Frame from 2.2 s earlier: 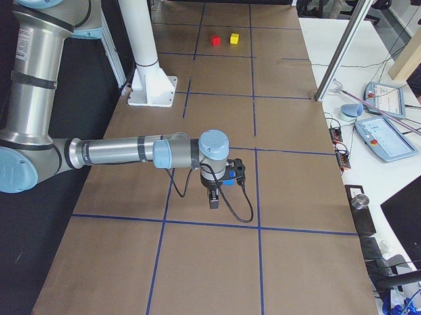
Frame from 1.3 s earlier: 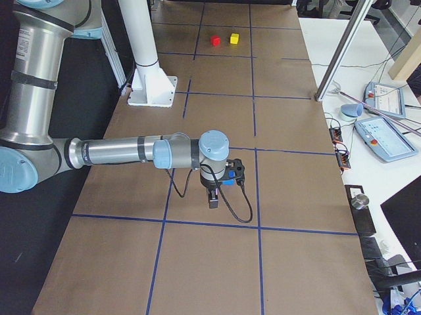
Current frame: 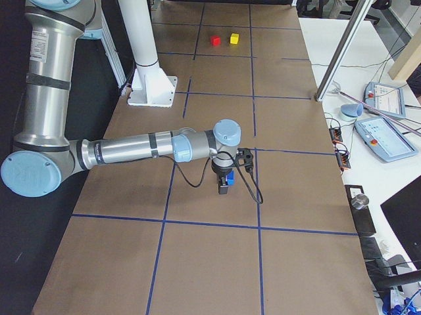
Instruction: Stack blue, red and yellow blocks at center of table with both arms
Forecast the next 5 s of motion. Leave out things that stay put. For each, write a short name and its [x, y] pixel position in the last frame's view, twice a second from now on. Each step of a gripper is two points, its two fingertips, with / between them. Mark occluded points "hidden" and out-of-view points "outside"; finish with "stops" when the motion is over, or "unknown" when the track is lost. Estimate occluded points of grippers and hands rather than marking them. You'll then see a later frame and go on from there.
blue block: [228, 178] [228, 178] [228, 178] [228, 178] [230, 166] [233, 131] [231, 97] [229, 88] [227, 90] stops
robot's left gripper: outside outside outside outside outside outside outside outside outside outside [232, 5]/[227, 9]
robot's right gripper: [218, 172]/[221, 192] [230, 166]/[231, 184] [231, 166]/[230, 183] [227, 170]/[227, 185] [229, 165]/[229, 174] [232, 116]/[231, 124] [229, 85]/[228, 92] [227, 85]/[226, 91] [225, 87]/[223, 94] [225, 83]/[224, 93] [229, 78]/[227, 90]

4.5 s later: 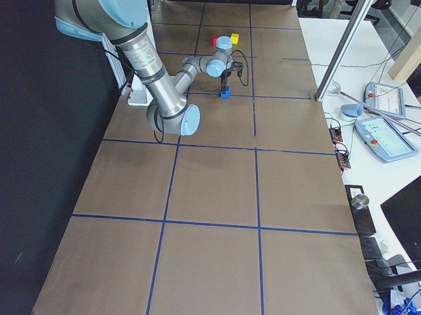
red block: [216, 41] [216, 41] [216, 41] [216, 41] [216, 41] [216, 41] [216, 41] [217, 47] [219, 61] hidden hidden
robot's left gripper: outside [232, 5]/[227, 9] [227, 22]/[220, 26] [221, 32]/[212, 36] [221, 35]/[211, 38] [219, 36]/[210, 39] [218, 38]/[211, 40] [222, 41]/[217, 44] [221, 56]/[217, 60] [226, 72]/[224, 77] [224, 81]/[223, 86]
robot's right gripper: [225, 83]/[224, 93] [229, 78]/[227, 90] [230, 85]/[229, 99] [230, 87]/[229, 101] [230, 87]/[229, 100] [230, 87]/[229, 100] [230, 87]/[229, 101] [230, 93]/[229, 107] [233, 102]/[231, 117] [234, 107]/[231, 121] [234, 107]/[231, 122]

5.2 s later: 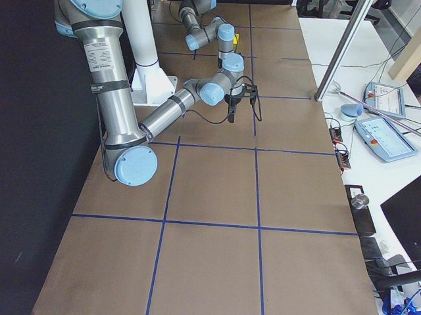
robot's left gripper: [225, 81]/[224, 86] [227, 80]/[226, 86] [227, 79]/[226, 85] [226, 79]/[225, 85] [226, 80]/[225, 85] [226, 80]/[225, 85] [226, 76]/[224, 85] [231, 56]/[228, 64] [236, 33]/[231, 40] [237, 26]/[231, 32] [236, 29]/[231, 35]

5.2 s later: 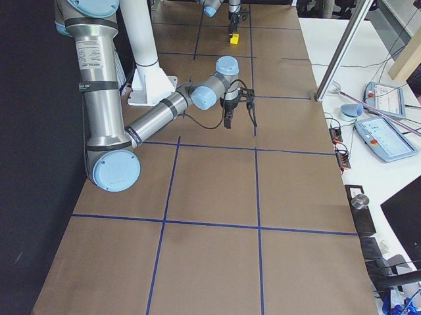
robot's left gripper: [236, 30]/[232, 36] [237, 32]/[234, 38] [237, 34]/[235, 38] [240, 35]/[238, 38] [238, 44]/[237, 48] [231, 61]/[231, 65] [232, 68]/[232, 73] [230, 70]/[231, 75] stops

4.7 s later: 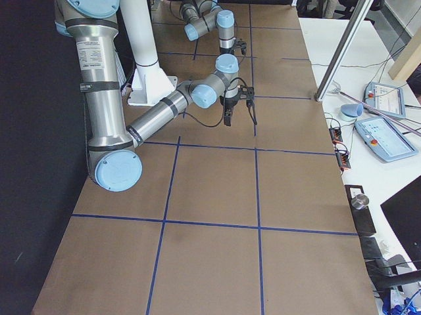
robot's left gripper: [228, 72]/[229, 77] [228, 72]/[228, 77] [228, 72]/[228, 77] [227, 70]/[228, 77] [226, 63]/[227, 71] [228, 35]/[226, 41] [236, 4]/[231, 10] outside outside stops
robot's right gripper: [231, 110]/[229, 125] [231, 110]/[229, 125] [231, 111]/[229, 126] [231, 111]/[229, 126] [232, 111]/[229, 126] [240, 116]/[238, 132] [243, 138]/[245, 157] [230, 166]/[235, 187] [221, 180]/[225, 202] [219, 181]/[223, 203] [214, 183]/[217, 205]

